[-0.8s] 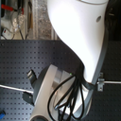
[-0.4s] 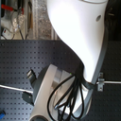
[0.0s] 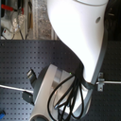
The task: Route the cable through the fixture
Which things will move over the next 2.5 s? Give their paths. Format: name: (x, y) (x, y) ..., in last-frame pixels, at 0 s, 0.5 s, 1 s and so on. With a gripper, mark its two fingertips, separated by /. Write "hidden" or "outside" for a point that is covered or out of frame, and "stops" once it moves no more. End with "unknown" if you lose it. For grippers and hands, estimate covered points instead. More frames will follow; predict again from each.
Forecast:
white cable: (60, 91) (60, 89) (60, 85) (60, 82) (60, 81) (60, 80)
robot gripper: (54, 92)/(53, 95) (53, 89)/(52, 92) (50, 84)/(49, 87) (44, 79)/(43, 82) (40, 76)/(38, 79) (36, 75)/(34, 77)

